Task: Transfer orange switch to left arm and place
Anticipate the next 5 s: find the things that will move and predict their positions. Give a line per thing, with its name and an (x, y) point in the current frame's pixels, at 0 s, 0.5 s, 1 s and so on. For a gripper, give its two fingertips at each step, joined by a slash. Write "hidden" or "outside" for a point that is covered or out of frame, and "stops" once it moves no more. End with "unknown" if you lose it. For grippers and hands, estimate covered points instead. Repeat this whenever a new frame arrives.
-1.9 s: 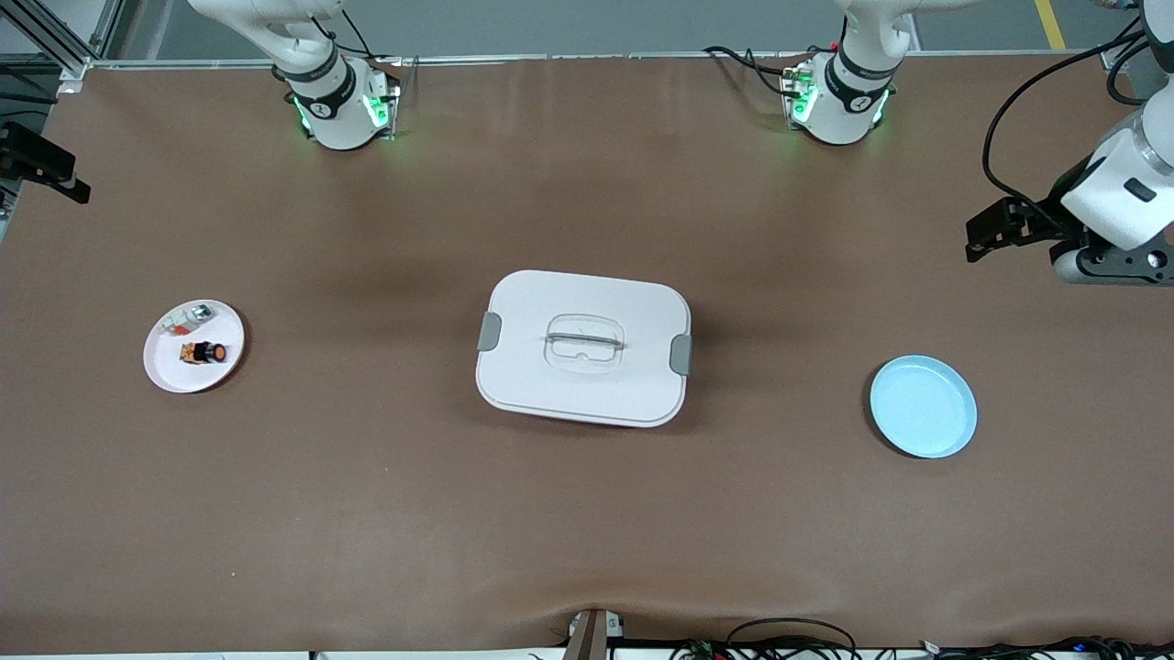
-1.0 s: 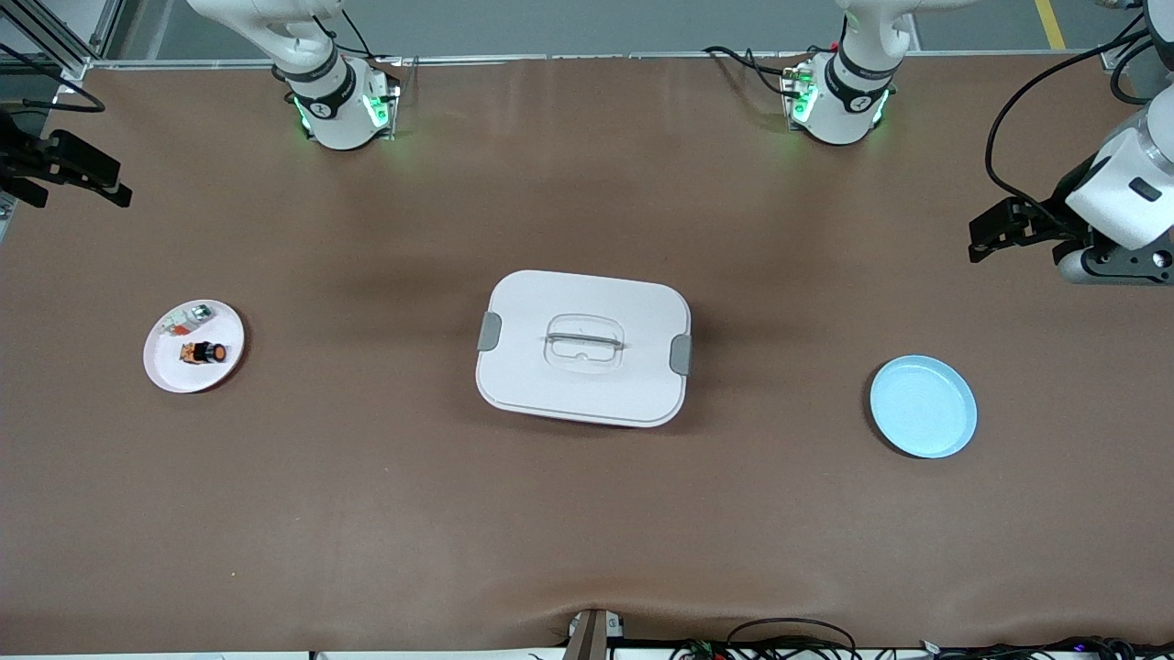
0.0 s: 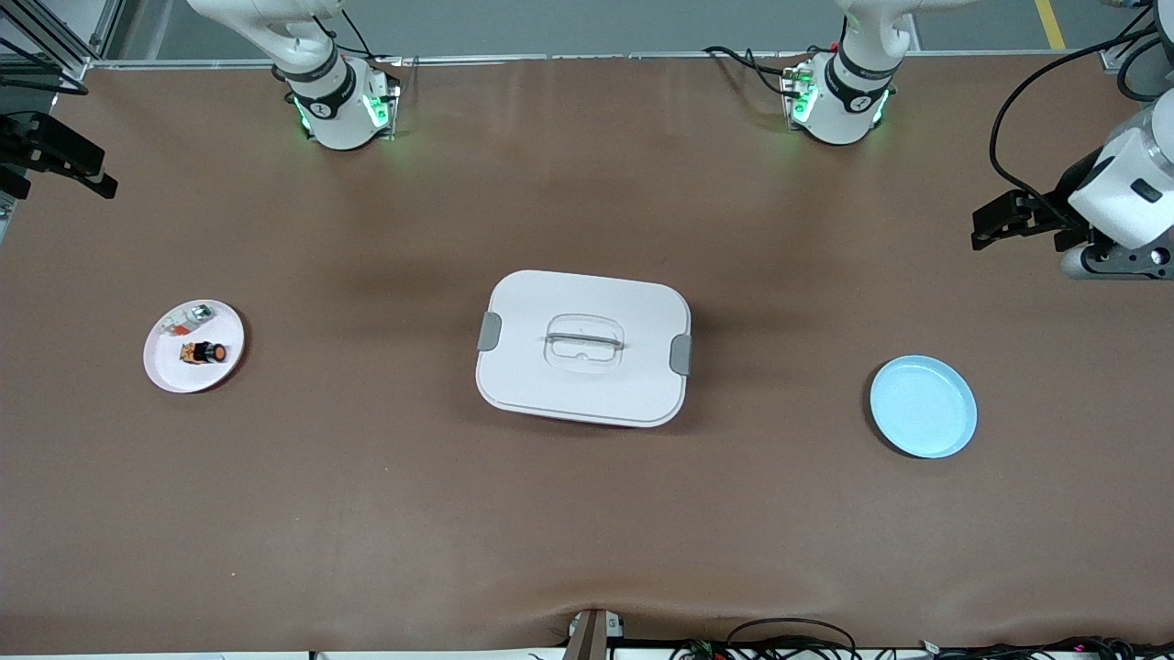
robot's left gripper: (977, 243)/(1053, 245) (973, 242)/(1049, 244) (969, 241)/(1045, 244) (976, 242)/(1052, 244) (991, 243)/(1066, 243) (1009, 241)/(1084, 239) stops
robot's right gripper: (31, 192)/(112, 191) (36, 191)/(116, 191) (62, 188)/(141, 190) (57, 189)/(136, 190) (51, 189)/(130, 189) (43, 190)/(123, 190) (41, 191)/(121, 191) (43, 191)/(123, 191) (42, 192)/(123, 191) (40, 192)/(120, 192) (32, 193)/(114, 194)

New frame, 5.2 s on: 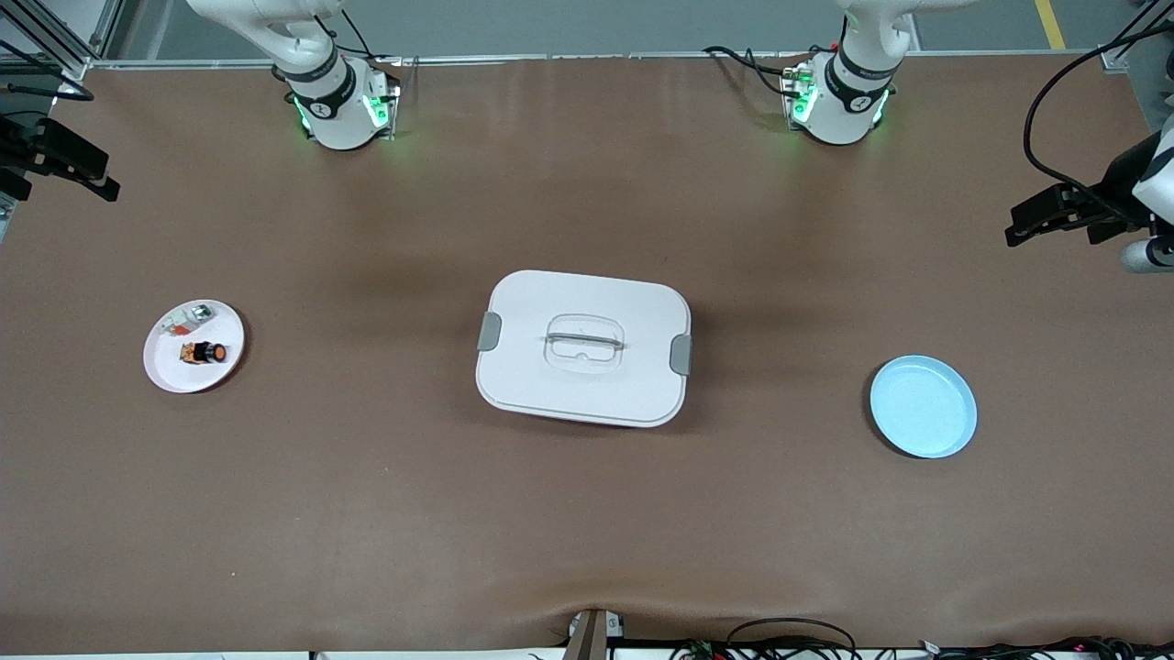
robot's right gripper: (32, 193)/(114, 194) (42, 192)/(120, 194) (57, 191)/(133, 194) (60, 190)/(135, 194) (56, 195)/(132, 199) (54, 196)/(130, 200) (51, 195)/(128, 199) (53, 194)/(129, 198) (51, 195)/(128, 199) (68, 243)/(142, 251) (73, 301)/(141, 307)

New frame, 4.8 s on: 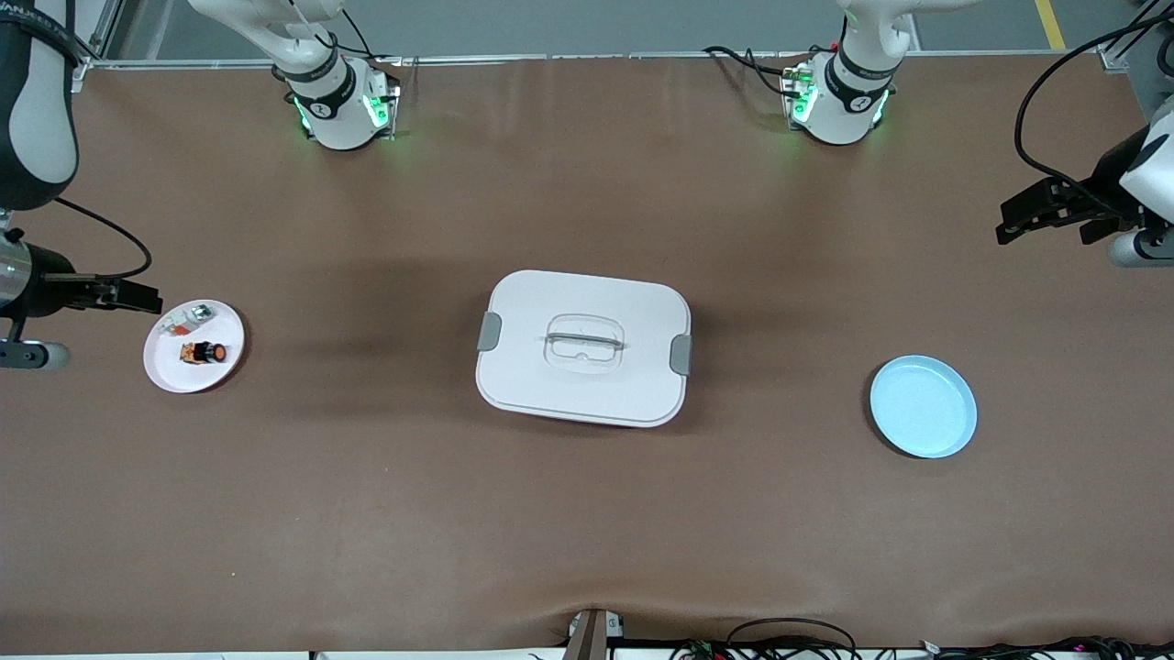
robot's left gripper: (1002, 238)/(1079, 237) (1002, 238)/(1079, 238) (1004, 238)/(1080, 238) (1005, 240)/(1082, 239) (1004, 241)/(1080, 240) (1004, 241)/(1080, 240) (1003, 241)/(1079, 240) (1002, 241)/(1078, 240) (1003, 239)/(1081, 239) (952, 228)/(1028, 238) (869, 220)/(926, 244)
robot's right gripper: (86, 302)/(156, 306) (80, 316)/(140, 324) (103, 346)/(155, 350) (153, 376)/(201, 375) (162, 371)/(209, 366) (168, 357)/(212, 355) (175, 352)/(217, 351) (186, 353)/(225, 352) (187, 362)/(219, 360) (175, 364)/(209, 364) (196, 356)/(231, 361)

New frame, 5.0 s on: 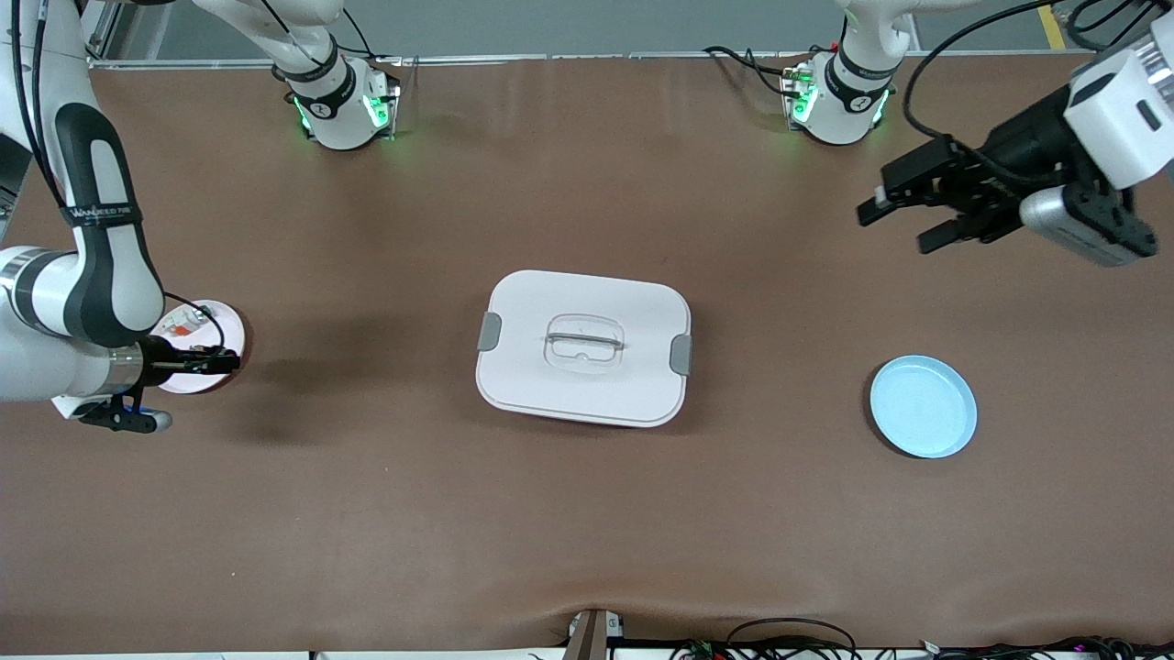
orange and black switch: (222, 359) (253, 359) (277, 356) (300, 353) (324, 350) (357, 352) (390, 354) (419, 356) (464, 357) (490, 352) (509, 350)
robot's left gripper: (862, 220)/(918, 245) (746, 245)/(799, 269) (669, 270)/(720, 289) (595, 299)/(644, 314) (542, 311)/(592, 322) (507, 297)/(558, 308) (498, 304)/(548, 312) (482, 309)/(531, 318) (474, 314)/(522, 322) (478, 329)/(525, 336) (495, 349)/(542, 353)
robot's right gripper: (198, 356)/(233, 361) (234, 353)/(269, 362) (254, 351)/(289, 362) (286, 345)/(321, 358) (309, 342)/(343, 357) (328, 342)/(360, 361) (386, 339)/(414, 366) (419, 339)/(440, 374) (467, 344)/(484, 385) (490, 336)/(505, 379) (507, 326)/(521, 370)

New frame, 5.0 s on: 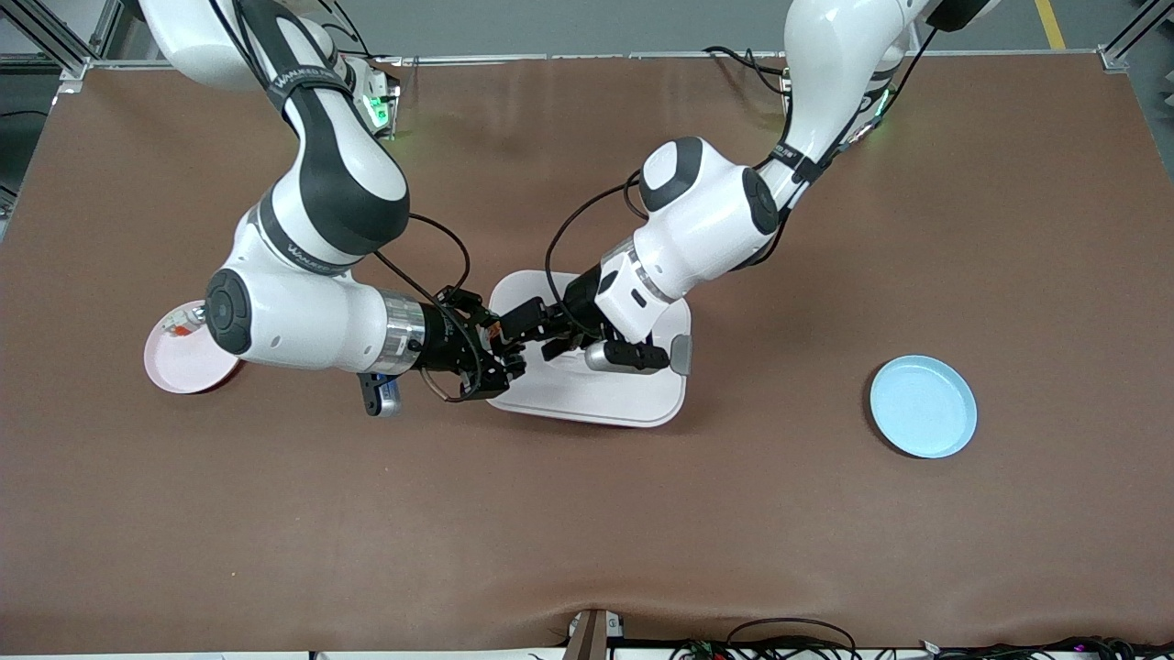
orange and black switch: (510, 350) (510, 350) (510, 350) (510, 350) (512, 352) (513, 354) (535, 349) (594, 335) (693, 302) (810, 270) (884, 272)
robot's left gripper: (495, 349)/(542, 353) (492, 346)/(538, 351) (490, 347)/(528, 351) (490, 347)/(524, 351) (492, 348)/(510, 351) (493, 350)/(511, 352) (500, 346)/(518, 349) (576, 328)/(595, 332) (675, 290)/(697, 294) (799, 257)/(823, 258) (881, 259)/(906, 253)
robot's right gripper: (507, 326)/(521, 370) (507, 328)/(520, 373) (508, 328)/(521, 373) (509, 328)/(522, 373) (510, 328)/(524, 374) (506, 325)/(522, 381) (486, 329)/(504, 389) (425, 330)/(450, 384) (351, 319)/(389, 364) (256, 307)/(306, 337) (153, 307)/(214, 321)

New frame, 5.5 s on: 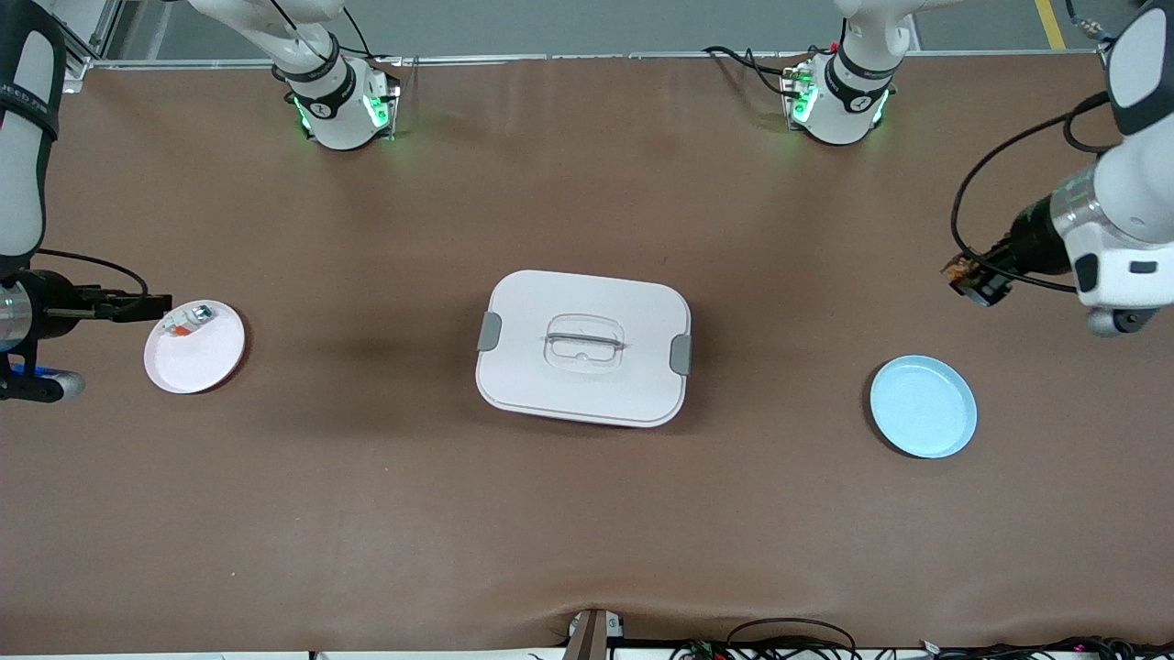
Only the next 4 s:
orange and black switch: (963, 275) (961, 319) (990, 335) (969, 348) (952, 367) (946, 396) (930, 406) (919, 405) (918, 403)
robot's left gripper: (955, 286)/(972, 269) (965, 335)/(970, 313) (996, 350)/(995, 329) (972, 361)/(971, 341) (957, 383)/(957, 364) (948, 408)/(947, 389) (932, 417)/(931, 399) (920, 416)/(920, 398) (919, 414)/(920, 396)
robot's right gripper: (101, 292)/(167, 301) (102, 290)/(168, 298) (94, 290)/(161, 298) (16, 244)/(94, 255) (6, 246)/(85, 260) (5, 248)/(86, 258) (18, 246)/(99, 253) (24, 239)/(104, 245) (17, 229)/(99, 235)

